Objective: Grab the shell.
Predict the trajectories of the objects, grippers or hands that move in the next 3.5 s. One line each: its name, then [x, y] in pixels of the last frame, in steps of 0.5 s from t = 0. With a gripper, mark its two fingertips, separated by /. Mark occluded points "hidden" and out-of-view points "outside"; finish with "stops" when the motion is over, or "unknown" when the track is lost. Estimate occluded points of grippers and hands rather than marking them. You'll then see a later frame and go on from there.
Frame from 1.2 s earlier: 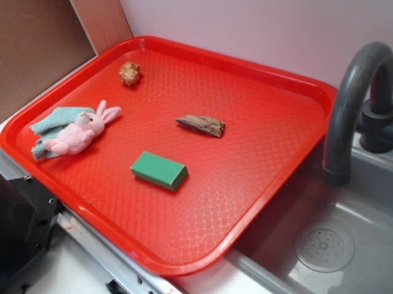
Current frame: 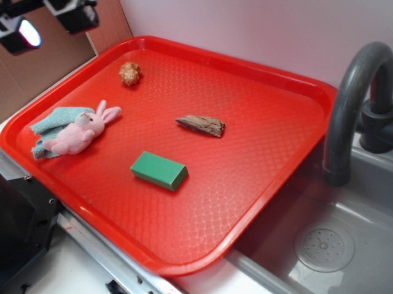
brown spiral shell: [130, 73] [130, 73] [130, 73] [130, 73] [131, 74] [132, 74] [129, 62] [119, 32]
robot's right gripper: [37, 52]/[83, 37] [71, 67]/[115, 52] [93, 71]/[132, 57] [109, 75]/[146, 64] [120, 84]/[154, 73] [126, 83]/[152, 75] [121, 68]/[148, 62] [123, 43]/[152, 41]

